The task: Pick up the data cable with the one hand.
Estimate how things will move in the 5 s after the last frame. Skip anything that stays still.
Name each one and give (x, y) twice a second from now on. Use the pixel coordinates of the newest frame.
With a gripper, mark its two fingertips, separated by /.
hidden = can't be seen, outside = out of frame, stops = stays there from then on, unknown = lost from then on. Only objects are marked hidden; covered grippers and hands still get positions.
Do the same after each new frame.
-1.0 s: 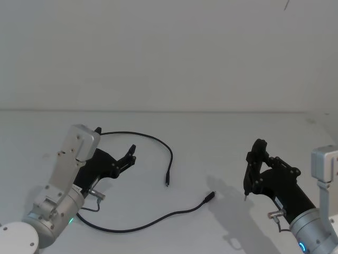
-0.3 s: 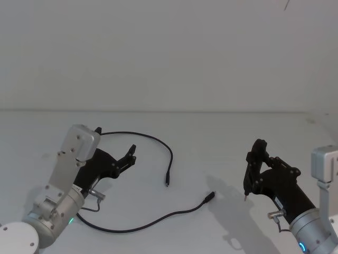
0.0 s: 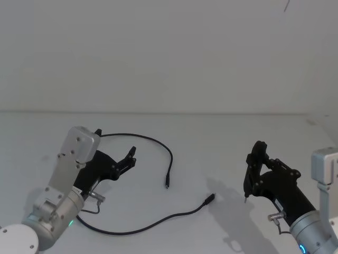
robot's left gripper: (101, 129)/(134, 147) (101, 129)/(134, 147) (107, 133)/(139, 153) (118, 146)/(145, 171) (134, 167)/(155, 196) (148, 185)/(169, 214) (155, 195)/(176, 223) (160, 199)/(180, 224) (165, 206)/(176, 219) (169, 211)/(170, 213) (174, 207)/(176, 209)

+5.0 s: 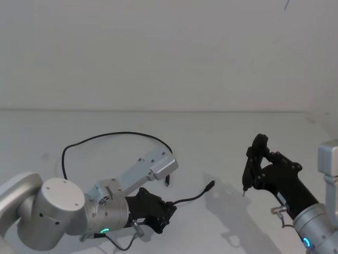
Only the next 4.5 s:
black voltage tester pen: (253, 162) (262, 140) (268, 125) (259, 131) (250, 136) (245, 139) (243, 141) (242, 143) (240, 144) (239, 144)
robot's left gripper: (175, 206)/(176, 208) (177, 202)/(178, 204) stops
robot's right gripper: (248, 153)/(258, 150) (257, 127)/(266, 124) (263, 112)/(272, 110) (255, 116)/(264, 115) (247, 122)/(256, 121) (242, 125)/(250, 124) (241, 127)/(249, 126) (240, 129)/(248, 127) (237, 130)/(246, 129) (236, 131)/(245, 130)

